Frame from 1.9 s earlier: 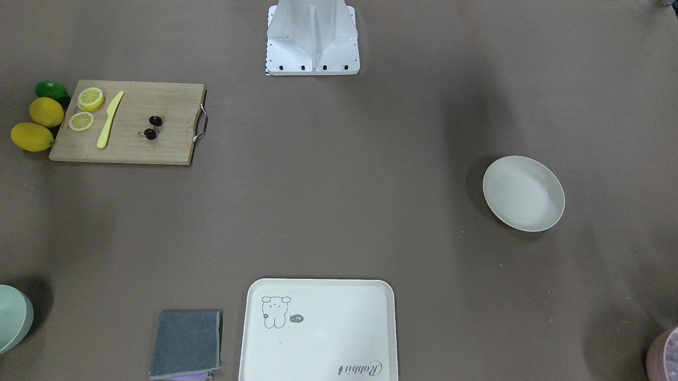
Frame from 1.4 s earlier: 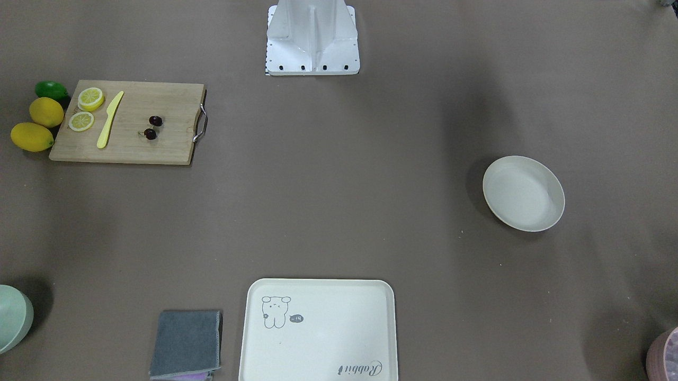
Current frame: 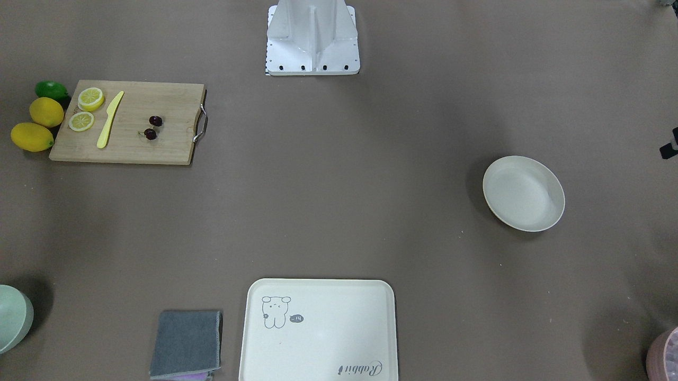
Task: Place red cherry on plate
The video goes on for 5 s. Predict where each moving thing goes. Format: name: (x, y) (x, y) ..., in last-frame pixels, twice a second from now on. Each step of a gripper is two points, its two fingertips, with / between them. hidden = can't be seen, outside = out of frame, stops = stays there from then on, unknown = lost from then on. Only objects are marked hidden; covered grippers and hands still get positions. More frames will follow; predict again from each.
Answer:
round white plate: (523, 194) (523, 194) (523, 194) (523, 194) (519, 193) (514, 192) (514, 188) (511, 184) (417, 185) (343, 179) (313, 168)
robot's left gripper: outside/(663, 154) (633, 185)/(597, 178) (590, 202)/(558, 196) (567, 203)/(538, 197) (547, 201)/(539, 200) (546, 196)/(544, 196) (565, 194)/(564, 193) (554, 184)/(553, 184) (453, 186)/(451, 186) (377, 171)/(376, 171) (349, 157)/(347, 157)

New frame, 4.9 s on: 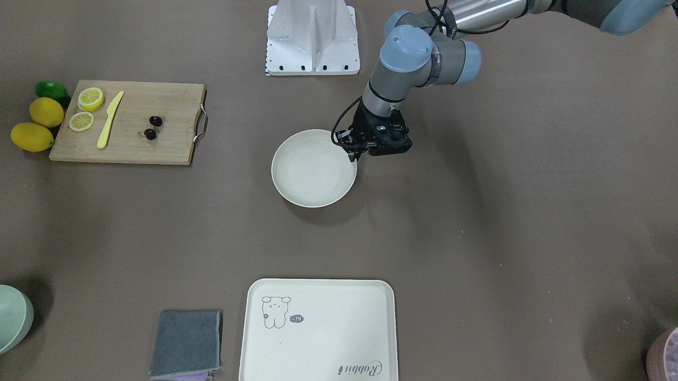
robot's left gripper: (353, 160)/(352, 160) (346, 156)/(344, 157) (351, 156)/(339, 157) (388, 158)/(354, 159) (498, 174)/(462, 172) (645, 171)/(601, 164) outside outside outside stops
robot's right gripper: outside outside outside outside outside outside outside outside (28, 159)/outside (128, 129)/(84, 135) (167, 121)/(126, 128)

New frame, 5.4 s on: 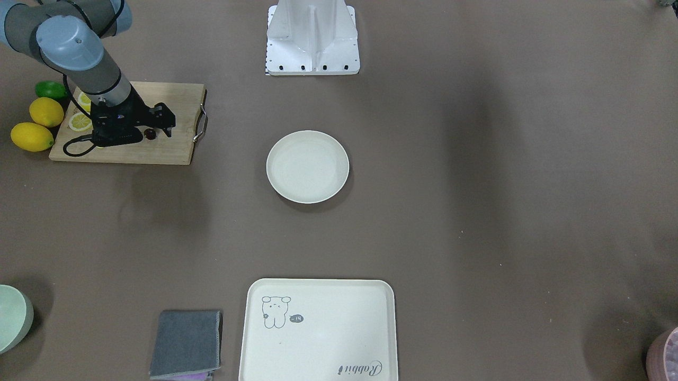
pair of dark red cherries: (153, 128) (153, 128) hidden hidden hidden hidden hidden (297, 143) (299, 148) (302, 155) (302, 155)
robot's right gripper: (167, 135)/(130, 139) (167, 135)/(131, 140) (166, 137)/(142, 140) (161, 138)/(154, 139) (165, 148)/(157, 149) (203, 145)/(196, 145) (266, 144)/(259, 144) (294, 147)/(288, 147) (300, 156)/(291, 154) (310, 158)/(276, 153) (249, 173)/(208, 169)

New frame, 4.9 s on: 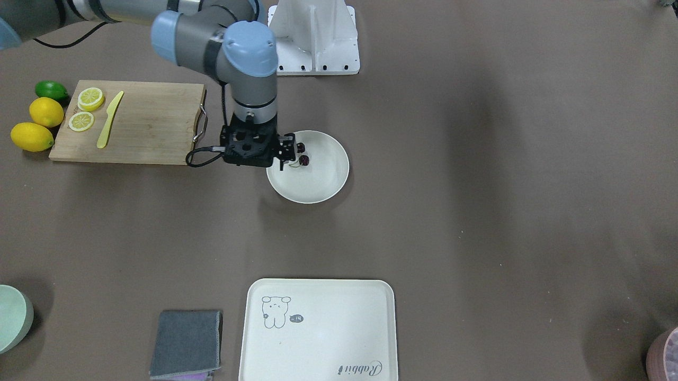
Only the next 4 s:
robot's right gripper: (280, 168)/(241, 163) (149, 185)/(101, 184) (14, 202)/outside outside outside outside outside outside outside

